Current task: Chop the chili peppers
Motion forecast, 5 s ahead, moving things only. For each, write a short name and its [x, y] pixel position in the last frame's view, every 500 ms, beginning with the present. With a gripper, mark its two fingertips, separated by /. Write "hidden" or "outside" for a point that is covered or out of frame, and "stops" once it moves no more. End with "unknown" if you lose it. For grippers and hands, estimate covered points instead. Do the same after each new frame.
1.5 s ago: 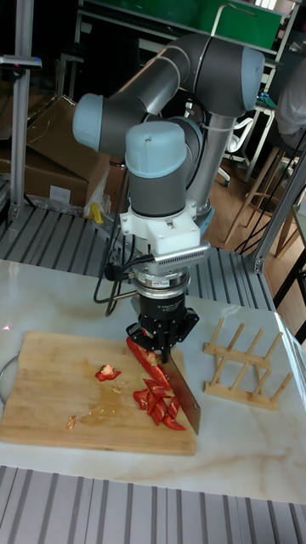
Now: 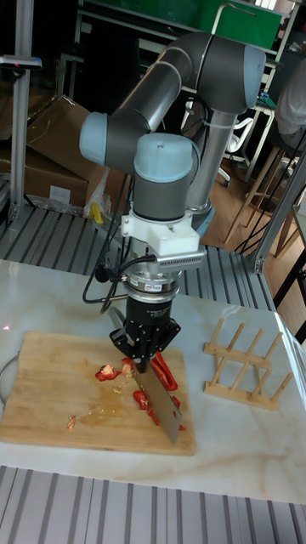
steel cleaver: [152, 386] [157, 383] [162, 379] [161, 381] [153, 392] [139, 411] [141, 409] [144, 407] [146, 405] [147, 401] [147, 396]
red chili pepper chunk: [129, 367] [136, 363] [143, 359] [140, 361] [126, 371] [105, 390] [106, 392] [106, 394] [107, 397] [107, 401] [107, 406]
pale chili pepper core: [127, 370] [135, 366] [142, 362] [138, 364] [124, 374] [104, 393] [105, 395] [106, 398] [107, 401] [106, 405] [104, 409]
black two-finger gripper: [140, 372]/[144, 371] [146, 369]/[150, 368] [152, 365]/[157, 365] [150, 367]/[154, 366] [140, 377]/[144, 376] [125, 397]/[130, 395] [127, 397]/[131, 395] [129, 398]/[133, 395] [131, 399]/[135, 396] [132, 396]/[135, 392] [132, 392]/[135, 389]

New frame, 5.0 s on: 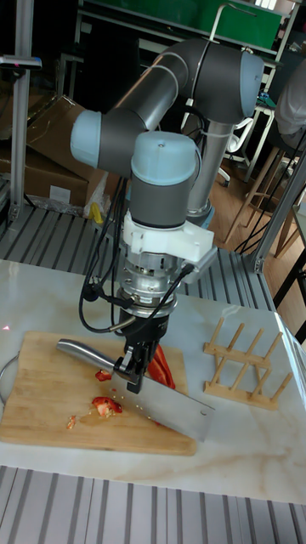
steel cleaver: [147, 396] [146, 395] [144, 394] [142, 393] [127, 394] [111, 395] [95, 396] [83, 388] [77, 389] [77, 397] [76, 400]
black two-finger gripper: [132, 392]/[135, 389] [131, 392]/[133, 388] [129, 391]/[131, 388] [127, 390]/[130, 387] [114, 385]/[117, 383] [101, 380]/[105, 379] [88, 375]/[93, 376] [87, 371]/[92, 373] [86, 375]/[90, 377] [88, 384]/[92, 387] [88, 387]/[92, 389]

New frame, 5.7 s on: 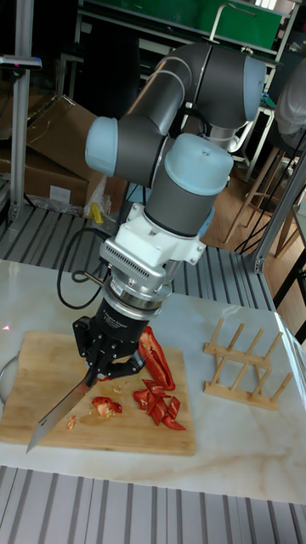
steel cleaver: [75, 397] [81, 407] [87, 417] [91, 425] [90, 424] [90, 423] [93, 420] [96, 416] [97, 413] [96, 406] [93, 401]
red chili pepper chunk: [107, 406] [107, 406] [107, 406] [107, 406] [106, 405] [106, 404] [106, 400] [105, 397] [105, 395] stops
pale chili pepper core: [104, 409] [104, 409] [104, 409] [104, 409] [104, 409] [104, 407] [104, 404] [105, 400] [105, 398] stops
black two-finger gripper: [87, 384]/[91, 386] [92, 394]/[97, 397] [98, 404]/[102, 407] [102, 412]/[107, 415] [100, 412]/[105, 415] [100, 410]/[105, 413] [102, 407]/[107, 410] [104, 404]/[109, 407] [105, 400]/[110, 403] [104, 392]/[108, 395] [100, 386]/[105, 388]

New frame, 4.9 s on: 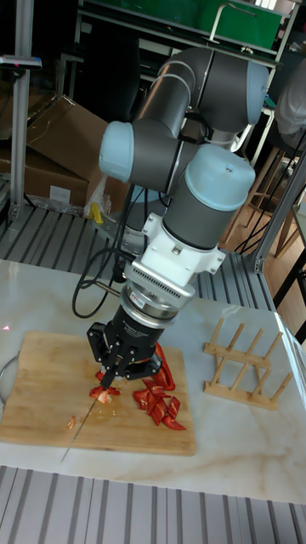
steel cleaver: [96, 401] [83, 401] [71, 401] [74, 403] [77, 405] [86, 415] [101, 422] [117, 428] [124, 430] [126, 428] [127, 426]
red chili pepper chunk: [105, 394] [105, 394] [105, 394] [105, 395] [106, 395] [111, 401] [113, 402] stops
pale chili pepper core: [104, 397] [104, 397] [104, 397] [105, 398] [106, 398] [114, 403] [117, 404] [120, 405] stops
black two-finger gripper: [102, 385]/[107, 388] [91, 387]/[95, 390] [79, 390]/[83, 393] [82, 392]/[87, 395] [85, 393]/[89, 397] [94, 403]/[99, 407] [107, 408]/[112, 411] [120, 413]/[125, 415] [125, 414]/[130, 416] [126, 411]/[131, 412] [126, 408]/[131, 409]

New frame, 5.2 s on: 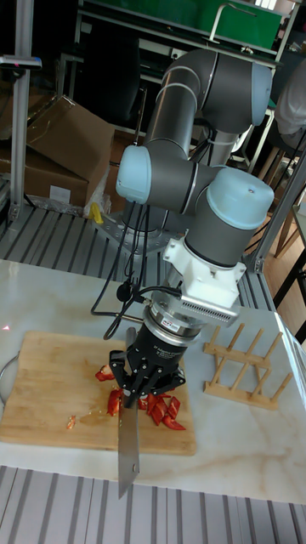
steel cleaver: [128, 425] [126, 426] [124, 426] [123, 427] [124, 428] [123, 428] [121, 428] [120, 429] [118, 429] [121, 430] [129, 428]
red chili pepper chunk: [115, 402] [114, 402] [113, 402] [113, 403] [113, 403] [112, 402] [111, 402] [109, 401] [108, 401] [108, 400] [109, 398]
black two-finger gripper: [127, 407]/[131, 408] [125, 407]/[129, 408] [122, 408]/[127, 409] [122, 408]/[127, 409] [122, 409]/[127, 410] [122, 409]/[126, 410] [120, 410]/[125, 411] [118, 410]/[123, 411] [117, 411]/[122, 412] [119, 411]/[124, 413] [126, 411]/[131, 411]

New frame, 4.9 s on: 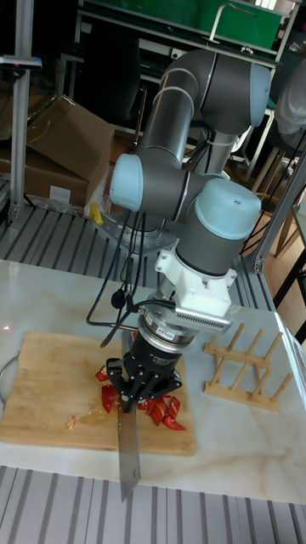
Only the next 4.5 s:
steel cleaver: [128, 429] [136, 425] [145, 420] [153, 419] [158, 418] [157, 418] [156, 418] [147, 424] [139, 430] [134, 433]
pale chili pepper core: [124, 407] [124, 408] [124, 408] [124, 408] [124, 408] [123, 409] [123, 409] [114, 414] [106, 418] [100, 421]
black two-finger gripper: [125, 412]/[130, 413] [131, 407]/[136, 407] [138, 402]/[142, 402] [143, 403]/[148, 402] [146, 404]/[150, 402] [145, 405]/[149, 403] [143, 405]/[147, 403] [135, 411]/[139, 409] [127, 417]/[131, 415] [121, 421]/[126, 418]

